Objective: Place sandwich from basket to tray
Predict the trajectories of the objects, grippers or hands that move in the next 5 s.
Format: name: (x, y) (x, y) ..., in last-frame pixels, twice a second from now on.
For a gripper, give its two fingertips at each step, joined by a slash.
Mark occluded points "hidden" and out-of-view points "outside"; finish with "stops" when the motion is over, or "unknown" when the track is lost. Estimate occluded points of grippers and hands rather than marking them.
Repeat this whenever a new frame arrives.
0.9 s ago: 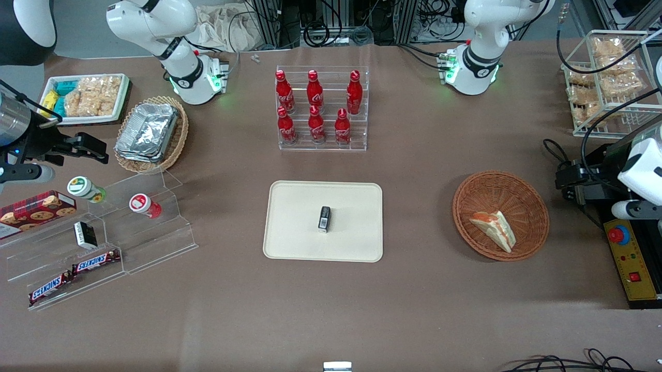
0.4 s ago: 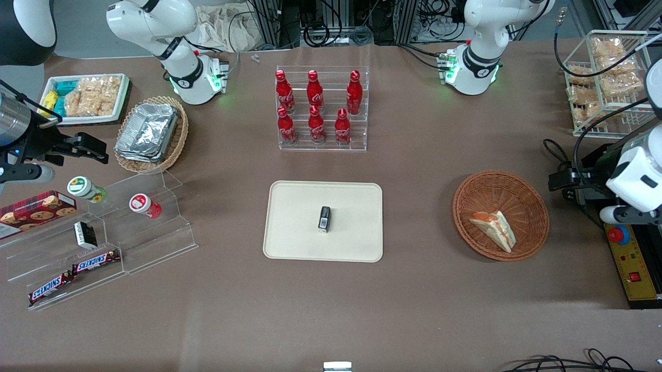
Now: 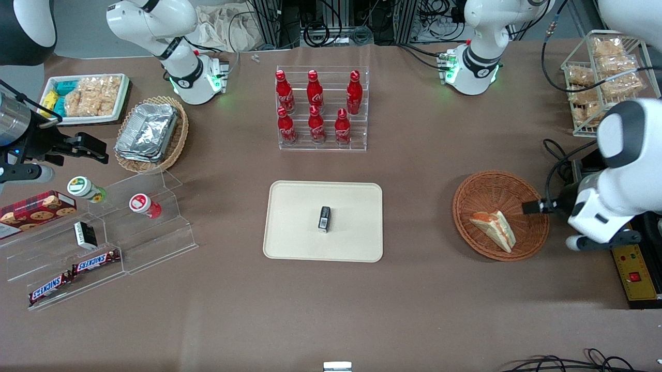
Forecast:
wrapped triangular sandwich: (495, 228) (495, 228) (495, 228) (502, 223) (509, 217) (490, 213) (448, 212) (406, 211) (372, 215) stops
right gripper: (522, 205)/(523, 212) (497, 226)/(501, 235) (489, 224)/(495, 235) (495, 218)/(501, 229) (501, 212)/(508, 223) (482, 208)/(490, 219) (441, 206)/(449, 216) (400, 204)/(409, 214) (366, 212)/(378, 217) (363, 217)/(376, 220) (363, 213)/(375, 225)

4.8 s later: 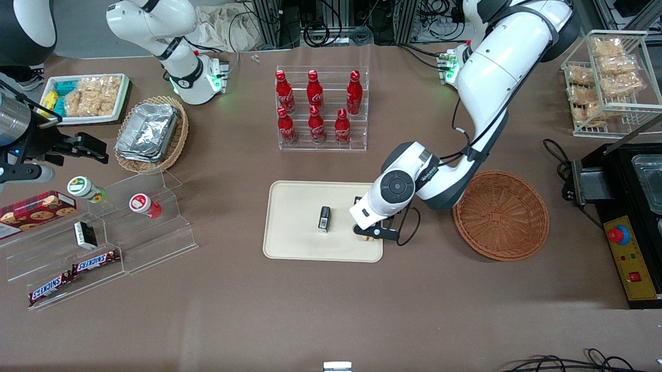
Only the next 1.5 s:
right gripper: (363, 217)/(376, 220) (363, 205)/(371, 233) (434, 199)/(439, 218) (506, 192)/(507, 202)

